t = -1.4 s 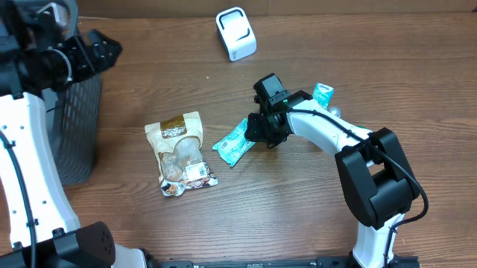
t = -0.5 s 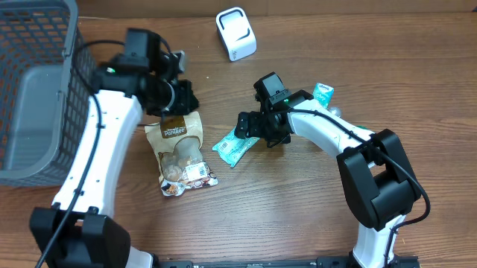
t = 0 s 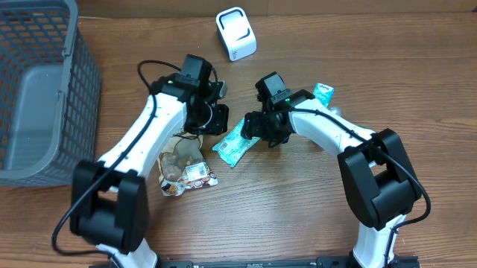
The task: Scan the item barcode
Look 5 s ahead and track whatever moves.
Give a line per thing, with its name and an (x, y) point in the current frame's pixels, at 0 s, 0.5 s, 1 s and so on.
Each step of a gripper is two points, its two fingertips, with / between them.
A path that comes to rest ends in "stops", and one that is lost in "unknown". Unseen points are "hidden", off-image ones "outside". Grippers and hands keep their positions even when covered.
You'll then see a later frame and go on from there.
robot's left gripper: (223, 130)/(223, 130) (222, 144)/(222, 144) (222, 144)/(222, 144) (222, 146)/(222, 145) (223, 145)/(223, 145) (223, 145)/(223, 145) (223, 145)/(223, 145) (223, 145)/(223, 145) (223, 145)/(223, 145) (221, 143)/(221, 143) (196, 97)/(196, 97)
robot's right gripper: (244, 135)/(266, 137) (243, 135)/(265, 137) (243, 135)/(264, 137) (243, 136)/(260, 138) (242, 134)/(255, 137) (245, 131)/(254, 134) (242, 132)/(250, 135) (240, 135)/(251, 138) (239, 136)/(246, 138) (240, 137)/(243, 138) (239, 138)/(241, 138)

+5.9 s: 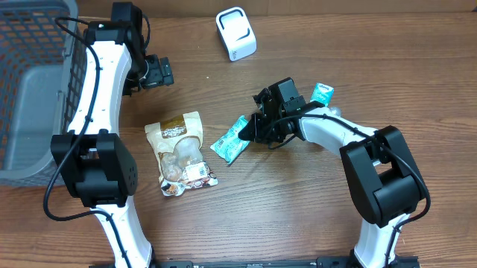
teal wipes packet: (233, 139) (232, 136) (232, 133) hidden hidden hidden hidden (223, 15) (225, 20) (224, 26) (224, 28)
robot's right gripper: (242, 137)/(244, 137) (243, 137)/(244, 137) (241, 131)/(242, 132) (249, 43)/(250, 42) (239, 19)/(241, 18) (238, 28)/(239, 27) (234, 25)/(235, 24) (230, 11)/(230, 9) (234, 20)/(235, 19) (230, 34)/(231, 33) (231, 33)/(231, 32)

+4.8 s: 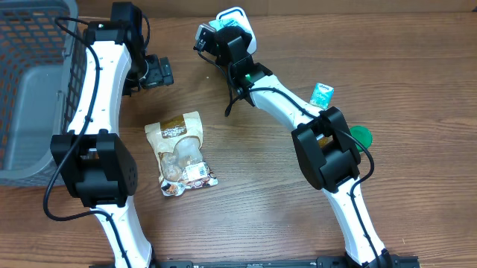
teal wipes packet: (224, 28) hidden (253, 114) (259, 123) (268, 138) stops
robot's right gripper: (230, 34)/(231, 33) (235, 33)/(236, 32) (254, 93)/(255, 93) (267, 126)/(268, 126) (269, 123)/(286, 116) (247, 125)/(266, 122) (221, 143)/(246, 137) (224, 141)/(228, 140) (227, 142)/(229, 141) (241, 140)/(244, 139) (242, 138)/(247, 137)

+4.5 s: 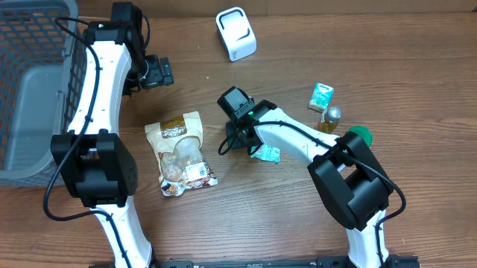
teal wipes packet: (268, 139) (268, 139) (268, 139) (272, 139) (288, 139) (301, 138) (308, 138) stops
yellow bottle with silver cap: (326, 127) (326, 127) (326, 127) (326, 127) (327, 127) (332, 127) (338, 129) stops
robot's right gripper: (241, 140)/(244, 139) (242, 138)/(247, 137) (246, 136)/(252, 135) (252, 135)/(259, 134) (272, 130)/(279, 130) (278, 129)/(290, 129) (267, 127)/(298, 128) (263, 131)/(292, 132) (238, 133)/(270, 134) stops

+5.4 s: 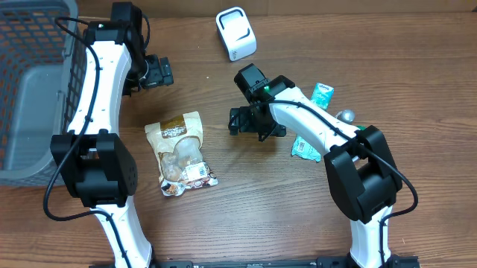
robot's right gripper: (236, 132)/(268, 132) (236, 132)/(268, 132) (235, 132)/(268, 132) (226, 137)/(259, 134) (214, 142)/(247, 135) (211, 144)/(244, 137) (205, 148)/(238, 142) (206, 151)/(238, 145) (193, 156)/(220, 149) (185, 162)/(194, 158) (177, 150)/(183, 147)

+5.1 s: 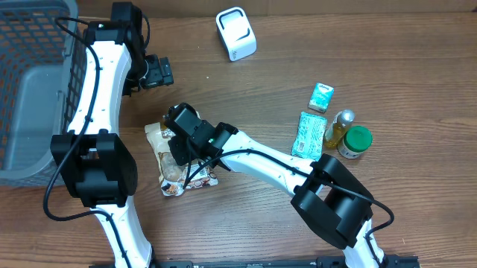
beige and brown snack pouch: (180, 154) (180, 154) (180, 154) (182, 154) (195, 150) (221, 141) (233, 146) (233, 147) (233, 147) (230, 148) (226, 150)
robot's right gripper: (176, 149)/(183, 146) (178, 147)/(184, 144) (180, 150)/(186, 147) (185, 149)/(191, 146) (200, 147)/(202, 146) (235, 137)/(235, 137) (248, 137)/(248, 137) (264, 153)/(266, 153) (260, 171)/(261, 171) (235, 175)/(238, 175) (216, 179)/(224, 177)

